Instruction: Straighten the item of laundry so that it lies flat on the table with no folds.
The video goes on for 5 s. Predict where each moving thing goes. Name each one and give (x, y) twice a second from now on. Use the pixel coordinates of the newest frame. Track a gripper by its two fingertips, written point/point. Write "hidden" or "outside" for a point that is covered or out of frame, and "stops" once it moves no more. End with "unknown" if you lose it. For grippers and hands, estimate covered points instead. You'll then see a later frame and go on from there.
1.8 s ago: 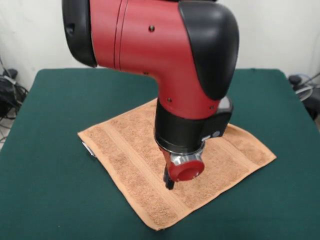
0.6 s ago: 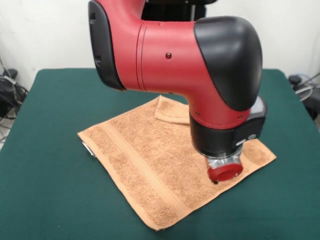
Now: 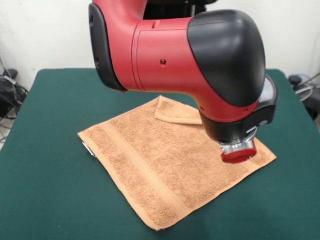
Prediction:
gripper: (231, 155)/(231, 155) (219, 156)/(219, 156) (211, 156)/(211, 156) (220, 144)/(220, 144) (242, 135)/(242, 135) (253, 133)/(253, 133) (250, 114)/(250, 114) (240, 88)/(240, 88) (227, 82)/(227, 82) (194, 117)/(194, 117) (191, 124)/(191, 124)

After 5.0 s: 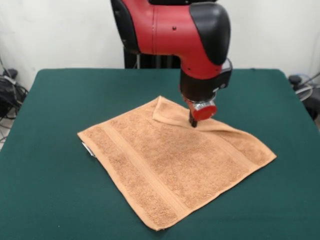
gripper: (191, 124)/(191, 124) (183, 123)/(183, 123) (168, 102)/(168, 102) (179, 84)/(179, 84) (185, 102)/(185, 102) (183, 100)/(183, 100) (179, 88)/(179, 88) (161, 113)/(161, 113) (149, 131)/(149, 131) (142, 133)/(142, 133) (141, 135)/(141, 135)

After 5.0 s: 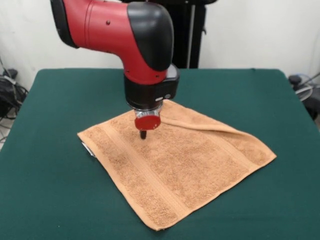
orange towel: (172, 158) (173, 158) (173, 158) (173, 158) (174, 158) (174, 158) (175, 158) (178, 159) stops
gripper: (141, 135)/(141, 135) (142, 135)/(142, 135) (150, 134)/(150, 134) (154, 133)/(154, 133) (158, 132)/(158, 132) (163, 133)/(163, 133) (167, 134)/(167, 134) (179, 135)/(179, 135) (187, 135)/(187, 135) (157, 133)/(157, 133) (162, 134)/(162, 134)

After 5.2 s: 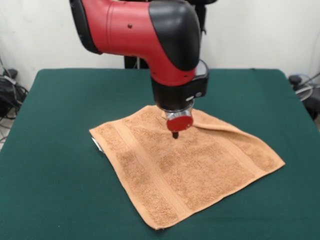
gripper: (173, 135)/(173, 135) (179, 135)/(179, 135) (181, 133)/(181, 133) (187, 134)/(187, 134) (201, 137)/(201, 137) (209, 137)/(209, 137) (229, 129)/(229, 129) (246, 107)/(246, 107) (253, 114)/(253, 114) (251, 128)/(251, 128) (233, 143)/(233, 143)

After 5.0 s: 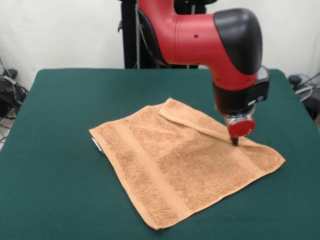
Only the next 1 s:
gripper: (231, 144)/(231, 144) (221, 154)/(221, 154) (226, 154)/(226, 154)

